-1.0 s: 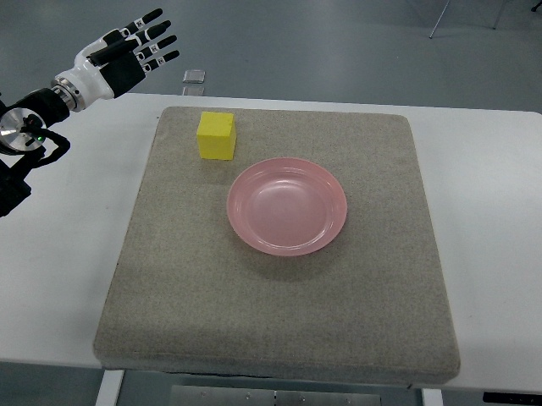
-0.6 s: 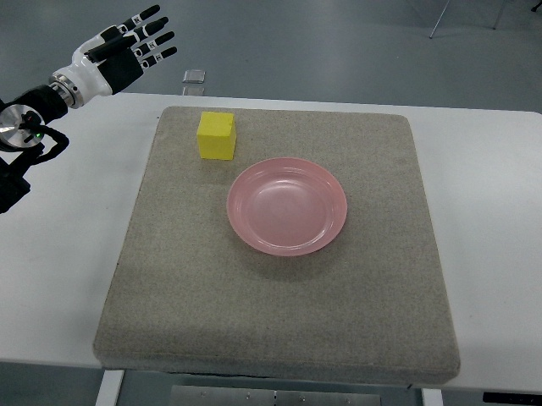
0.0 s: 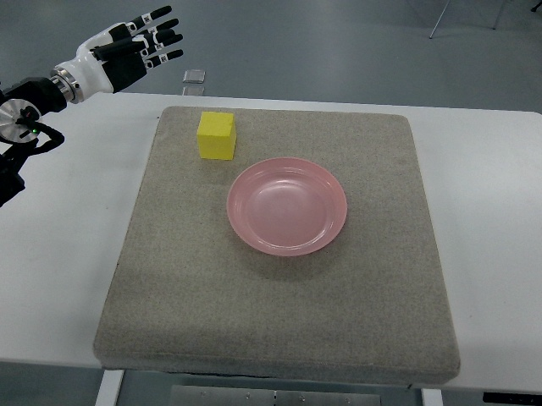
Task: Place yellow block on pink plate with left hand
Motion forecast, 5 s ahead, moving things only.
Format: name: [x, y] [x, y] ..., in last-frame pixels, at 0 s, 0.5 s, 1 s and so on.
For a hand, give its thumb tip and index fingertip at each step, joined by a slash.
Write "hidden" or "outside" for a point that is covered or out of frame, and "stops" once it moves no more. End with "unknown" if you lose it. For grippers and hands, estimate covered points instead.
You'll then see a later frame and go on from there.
yellow block: [216, 135] [216, 135] [216, 135] [216, 137] [222, 145] [244, 159] [266, 173] [280, 189] [282, 199] stops
black and white robot hand: [174, 33]/[170, 8] [200, 95]/[207, 42] [211, 144]/[238, 93] [219, 156]/[241, 118] [225, 162]/[242, 141] [246, 177]/[265, 157] [266, 191]/[287, 174] [279, 207]/[301, 192] [274, 213]/[312, 189] [271, 189]/[321, 139] [248, 85]/[268, 31]

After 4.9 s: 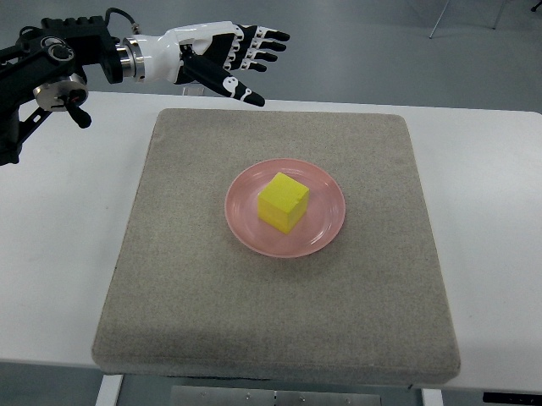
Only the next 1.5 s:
black and white robot hand: [263, 104]/[289, 37] [194, 21]/[198, 9] [175, 34]/[190, 16] [156, 47]/[181, 23]

